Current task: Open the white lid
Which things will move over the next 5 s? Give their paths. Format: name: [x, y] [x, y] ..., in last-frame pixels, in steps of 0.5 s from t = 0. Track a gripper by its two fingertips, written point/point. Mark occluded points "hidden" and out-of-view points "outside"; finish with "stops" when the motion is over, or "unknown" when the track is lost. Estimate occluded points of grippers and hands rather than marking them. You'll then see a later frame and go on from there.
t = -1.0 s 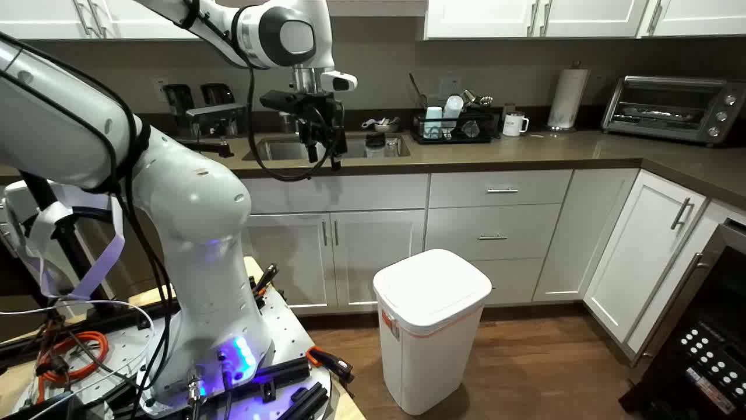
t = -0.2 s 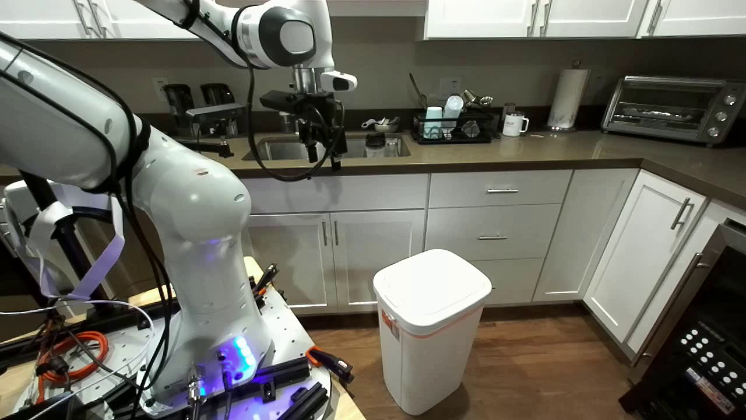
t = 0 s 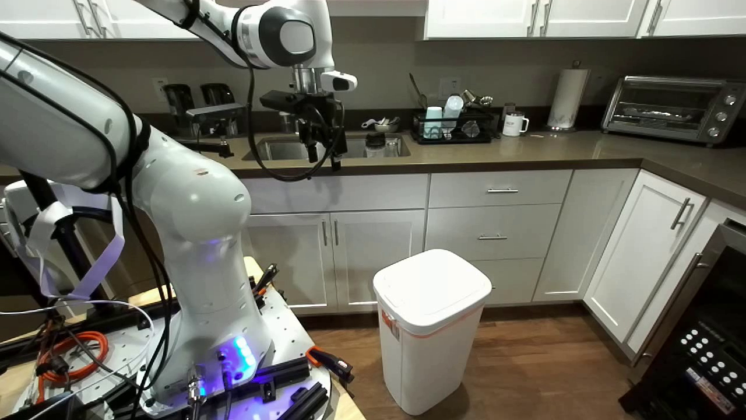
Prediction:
gripper: [336, 171]/[316, 163] [336, 171]/[316, 163] [331, 177]/[312, 170] [329, 184]/[311, 176] [326, 187]/[309, 179] [338, 180]/[320, 173] [349, 171]/[330, 166] [349, 175]/[330, 170] [356, 208]/[337, 200] [364, 239]/[347, 231] [370, 265]/[358, 254]

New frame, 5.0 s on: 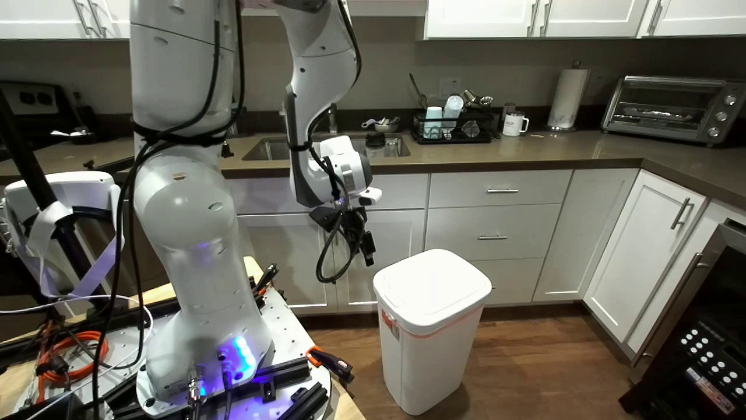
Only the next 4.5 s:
white trash can lid: [432, 284] [432, 284] [432, 284] [432, 284] [432, 284] [432, 284] [432, 284] [436, 279] [448, 264] [460, 249]
gripper: [370, 265]/[358, 254] [370, 279]/[359, 268] [380, 270]/[369, 258] [382, 277]/[371, 261] [393, 290]/[382, 275] [393, 297]/[382, 283] [397, 301]/[391, 294] [392, 298]/[392, 298] [402, 272]/[402, 272] [391, 252]/[391, 252]

